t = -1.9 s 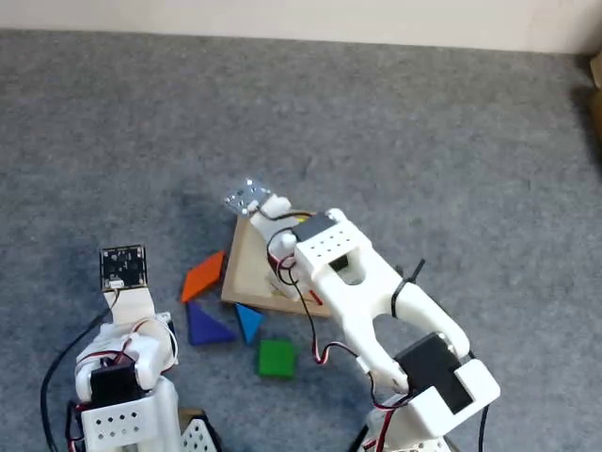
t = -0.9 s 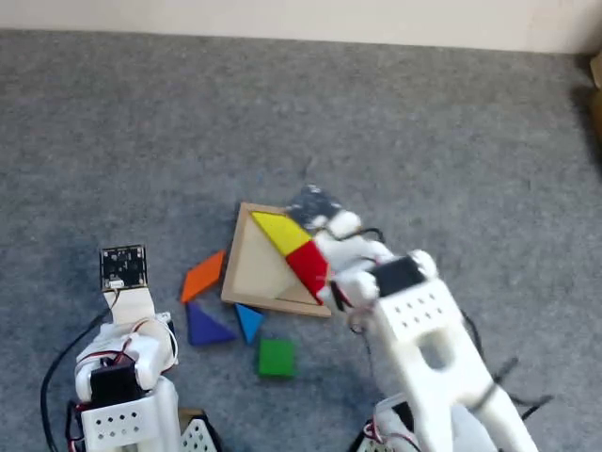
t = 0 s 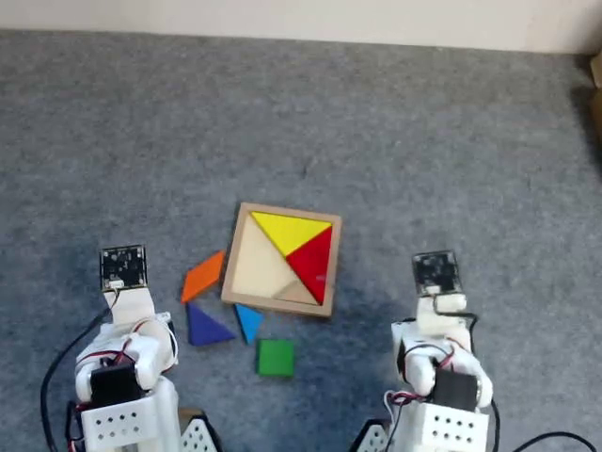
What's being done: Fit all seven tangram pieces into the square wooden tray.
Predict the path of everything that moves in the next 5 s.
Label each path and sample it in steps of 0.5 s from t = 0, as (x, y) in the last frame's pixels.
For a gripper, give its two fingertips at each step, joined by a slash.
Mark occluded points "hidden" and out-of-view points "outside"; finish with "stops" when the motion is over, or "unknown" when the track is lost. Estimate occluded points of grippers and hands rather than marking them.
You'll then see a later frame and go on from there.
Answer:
left gripper: (128, 322)/(137, 321) (125, 315)/(134, 315) (167, 314)/(178, 320) (217, 330)/(233, 345) (255, 349)/(267, 381) (275, 341)/(279, 389) (275, 341)/(278, 389) (274, 344)/(277, 384) (272, 347)/(279, 386) (270, 351)/(281, 389) (268, 350)/(283, 386)
right gripper: (435, 323)/(445, 322) (446, 322)/(455, 322) (446, 322)/(455, 322) (446, 322)/(455, 322) (452, 323)/(462, 323) (478, 325)/(487, 328) stops

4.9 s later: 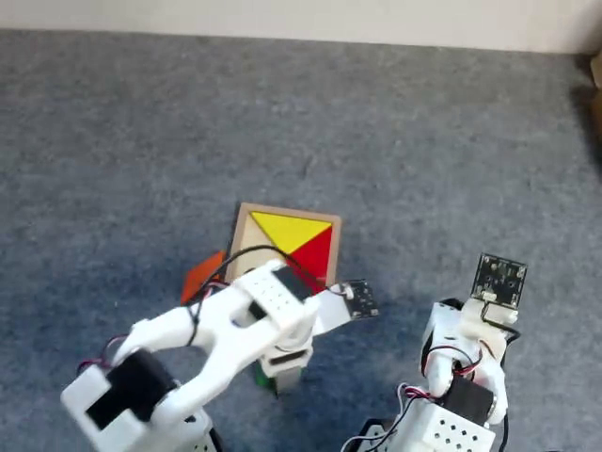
green square piece: (272, 371) (275, 352) (269, 304) (271, 270) (271, 273) (271, 274) (272, 274) (273, 272) (274, 270) (276, 267) (272, 264)
small light blue triangle: hidden hidden (248, 321) (248, 321) (248, 321) (248, 321) (248, 321) (249, 321) (250, 321) (251, 321) (238, 314)
left gripper: (268, 354)/(282, 391) (267, 336)/(286, 366) (258, 291)/(281, 316) (260, 258)/(287, 284) (259, 256)/(291, 282) (246, 254)/(267, 272) (231, 287)/(257, 303) (229, 307)/(258, 322) (234, 312)/(262, 325) (239, 318)/(267, 329) (229, 310)/(249, 319)

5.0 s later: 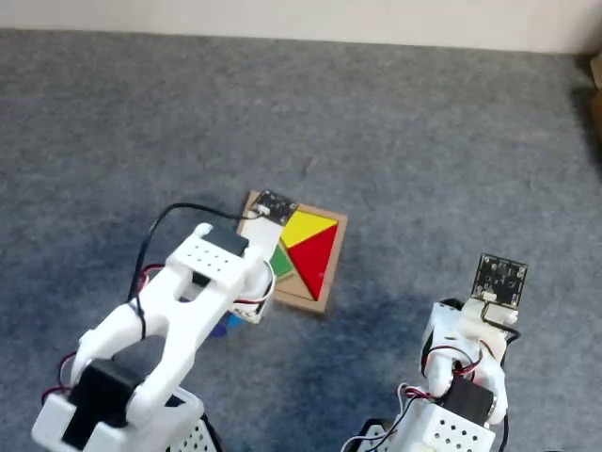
green square piece: (272, 264) (272, 264) (272, 264) (272, 265) (272, 265) (274, 266) (282, 273) (285, 273) (293, 273) stops
small light blue triangle: (238, 314) (245, 286) (254, 260) (262, 238) (262, 238) (265, 240) (277, 246) (277, 246) hidden hidden (278, 244)
square wooden tray: (284, 250) (284, 250) (284, 250) (284, 250) (284, 250) (286, 252) (293, 258) stops
large red triangle: (314, 258) (314, 258) (314, 258) (314, 258) (314, 258) (316, 259) (325, 263) stops
small tan triangle: (293, 287) (293, 287) (293, 287) (293, 287) (293, 287) (296, 289) (306, 294) (306, 294) stops
left gripper: (229, 310)/(249, 319) (235, 282)/(256, 292) (244, 255)/(274, 267) (250, 232)/(285, 247) (226, 223)/(244, 231) (232, 243)/(245, 248) (251, 257)/(261, 262) (253, 262)/(262, 268) (262, 279)/(272, 284) (256, 267)/(270, 276) (192, 256)/(230, 285)

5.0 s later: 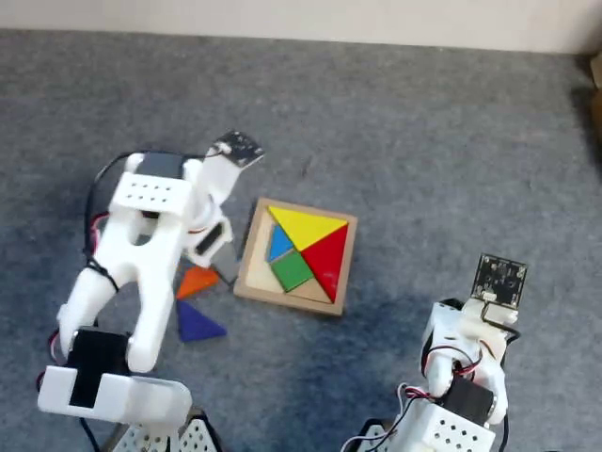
orange parallelogram: (201, 276) (201, 276) (198, 267) (199, 257) (226, 248) (249, 242) (257, 237) (264, 234) (264, 234) stops
left gripper: (192, 256)/(230, 285) (189, 264)/(221, 299) (188, 262)/(216, 298) (189, 248)/(211, 271) (216, 241)/(237, 255) (239, 238)/(262, 248) (247, 234)/(272, 243) (257, 232)/(283, 241) (274, 238)/(299, 248) (265, 239)/(288, 248) (288, 250)/(302, 257)

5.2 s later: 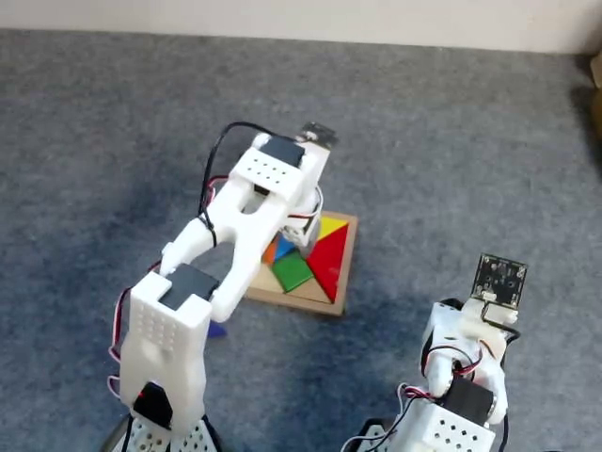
left gripper: (293, 252)/(305, 259) (288, 253)/(299, 259) (283, 253)/(294, 259) (283, 244)/(294, 250) (275, 253)/(285, 259) (288, 259)/(298, 264) (286, 251)/(297, 256) (236, 259)/(256, 266) (182, 304)/(220, 303) (171, 332)/(214, 318) (177, 330)/(220, 315)

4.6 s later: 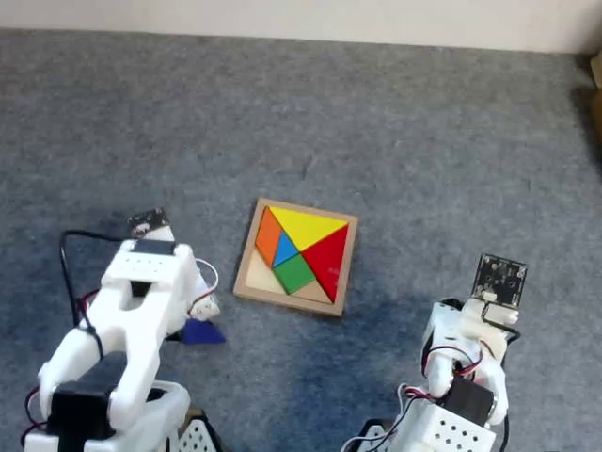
dark purple triangle: (198, 329) (205, 325) (212, 322) (210, 319) (205, 317) (209, 316) (209, 301) hidden hidden hidden (247, 266)
left gripper: (172, 337)/(214, 319) (179, 327)/(222, 313) (186, 317)/(229, 307) (189, 324)/(231, 315) (190, 331)/(232, 322) (196, 330)/(227, 319) (198, 314)/(223, 302) (225, 285)/(248, 280) (234, 272)/(259, 271) (237, 264)/(264, 265) (239, 256)/(269, 260)

